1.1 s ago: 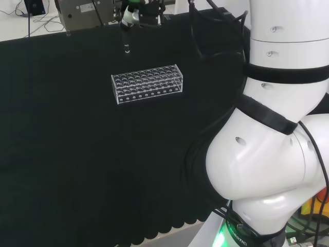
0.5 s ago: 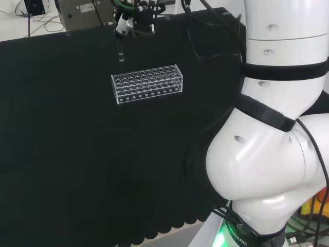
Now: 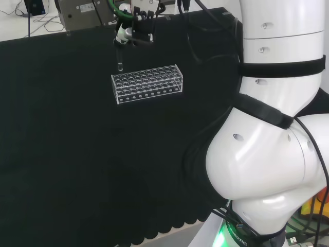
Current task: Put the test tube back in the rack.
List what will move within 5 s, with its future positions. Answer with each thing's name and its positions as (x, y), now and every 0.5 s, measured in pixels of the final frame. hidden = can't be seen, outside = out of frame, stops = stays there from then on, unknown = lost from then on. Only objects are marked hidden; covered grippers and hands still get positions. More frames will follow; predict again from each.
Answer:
clear glass test tube: (119, 56) (117, 60) (117, 62) (117, 62) (116, 62) (116, 66) (116, 69) (116, 71) (116, 73) (115, 74) (113, 74)
robot's hand: (125, 44) (122, 49) (122, 51) (122, 51) (120, 50) (120, 56) (122, 58) (122, 61) (122, 67) (121, 72) (119, 74)

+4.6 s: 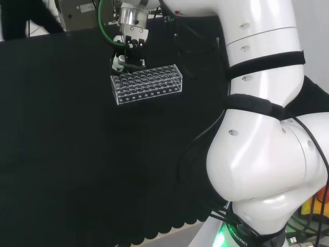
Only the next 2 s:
robot's hand: (121, 73) (119, 73) (116, 70) (115, 63) (113, 41)

